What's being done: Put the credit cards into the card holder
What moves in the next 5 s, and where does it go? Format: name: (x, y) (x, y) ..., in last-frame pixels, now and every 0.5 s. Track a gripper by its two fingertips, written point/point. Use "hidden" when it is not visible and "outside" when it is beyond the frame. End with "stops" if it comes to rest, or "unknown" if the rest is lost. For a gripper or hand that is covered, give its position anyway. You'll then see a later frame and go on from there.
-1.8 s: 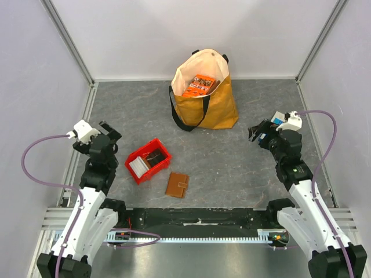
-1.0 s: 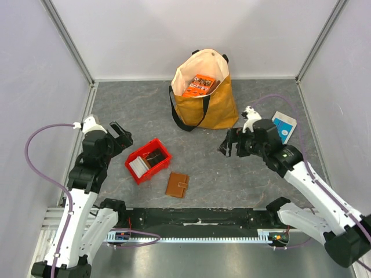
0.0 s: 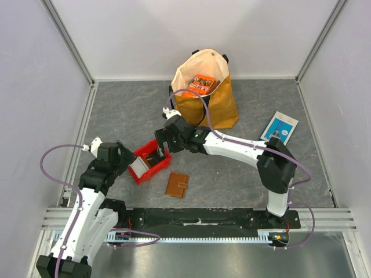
red plastic bin: (148, 161) (150, 161) (162, 157) (181, 152) (200, 150) (207, 147) stops
stack of white cards: (139, 167) (141, 166) (152, 161) (171, 154) (190, 151) (198, 149) stops
brown leather card holder: (177, 185) (177, 185) (177, 185) (177, 185) (177, 185) (177, 185) (177, 185) (177, 185) (180, 185) (187, 179) (191, 183)
robot's left gripper: (119, 168)/(133, 155) (120, 170)/(132, 156) (122, 167)/(134, 153) (135, 167)/(147, 155) (150, 166)/(161, 157) (162, 174)/(174, 169) (158, 174)/(170, 169) (159, 179)/(169, 175) (173, 184)/(178, 183) (164, 185)/(171, 182) (152, 176)/(160, 172)
robot's right gripper: (160, 150)/(176, 144) (163, 149)/(179, 142) (178, 148)/(194, 142) (201, 146)/(218, 141) (221, 144)/(240, 141) (225, 137)/(243, 132) (221, 134)/(238, 134) (198, 188)/(209, 188) (182, 187)/(191, 189) (191, 178)/(191, 178) (197, 187)/(197, 187)

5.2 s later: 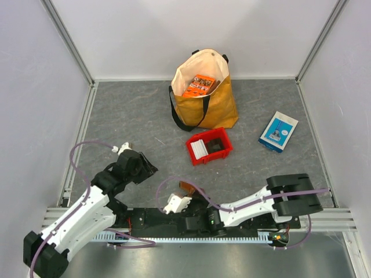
brown leather card holder: (191, 190) (191, 195) (191, 196) (191, 196) (188, 196) (186, 196) (186, 194) (187, 192) (189, 191) (192, 189) (192, 188)
robot's left gripper: (149, 174)/(156, 169) (149, 175)/(157, 170) (164, 181)/(173, 178) (170, 187)/(180, 185) (176, 184)/(186, 183) (177, 186)/(186, 185) (176, 189)/(186, 188) (178, 192)/(185, 191) (179, 192)/(183, 191) (175, 190)/(185, 189) (181, 188)/(188, 187)
robot's right gripper: (195, 190)/(195, 190) (190, 206)/(198, 191) (205, 199)/(212, 197) (197, 197)/(202, 197) (190, 189)/(198, 186) (197, 196)/(206, 195) (187, 200)/(195, 202) (190, 195)/(194, 197) (196, 194)/(196, 194) (198, 189)/(198, 189) (200, 189)/(200, 189)

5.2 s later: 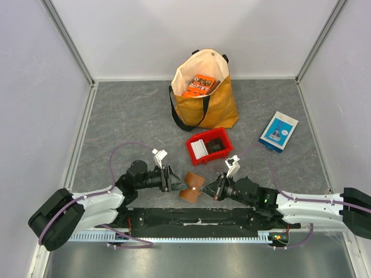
brown leather card holder: (192, 188) (191, 187) (190, 188) (189, 191) (188, 192) (187, 193) (186, 194) (184, 195) (183, 193) (180, 180) (180, 180)
robot's left gripper: (185, 186)/(189, 186) (186, 187)/(188, 187) (187, 185)/(187, 185) (188, 191)/(188, 191) (187, 191)/(187, 191) (185, 193)/(185, 193) (184, 194)/(184, 194) (183, 194)/(183, 194) (180, 190)/(180, 190) (176, 179)/(176, 179) (176, 178)/(177, 178)
robot's right gripper: (200, 189)/(200, 189) (199, 189)/(199, 189) (200, 186)/(204, 184) (197, 191)/(202, 188) (191, 197)/(195, 194) (189, 198)/(192, 196) (187, 199)/(187, 199) (185, 205)/(185, 205) (190, 204)/(191, 203) (196, 201)/(198, 200) (182, 178)/(183, 178)

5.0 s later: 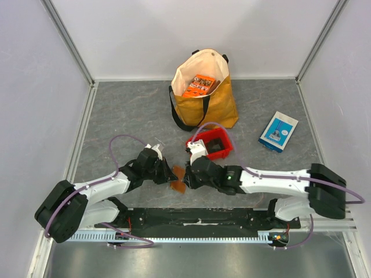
robot's left gripper: (176, 178)/(176, 178) (176, 179)/(177, 179) (174, 180)/(178, 179) (166, 179)/(171, 178) (169, 175)/(169, 175) (184, 159)/(184, 159) (190, 159)/(190, 159) (194, 158)/(194, 158) stops
robot's right gripper: (184, 179)/(185, 179) (189, 182)/(190, 182) (189, 186)/(193, 185) (190, 182)/(194, 182) (184, 158)/(193, 156) (198, 143)/(212, 142) (197, 143)/(211, 141) (194, 145)/(208, 144) (194, 145)/(208, 144) (198, 144)/(207, 144) (200, 142)/(206, 142)

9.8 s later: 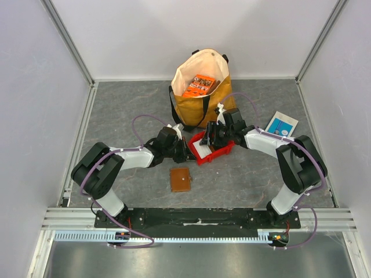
robot's right gripper: (201, 144)/(209, 144) (203, 144)/(207, 144) (202, 143)/(208, 144) (201, 142)/(212, 142) (202, 145)/(209, 145) (202, 143)/(208, 143) (202, 144)/(213, 143) (202, 146)/(209, 145) (203, 144)/(208, 143) (206, 143)/(206, 143) (208, 142)/(208, 142)

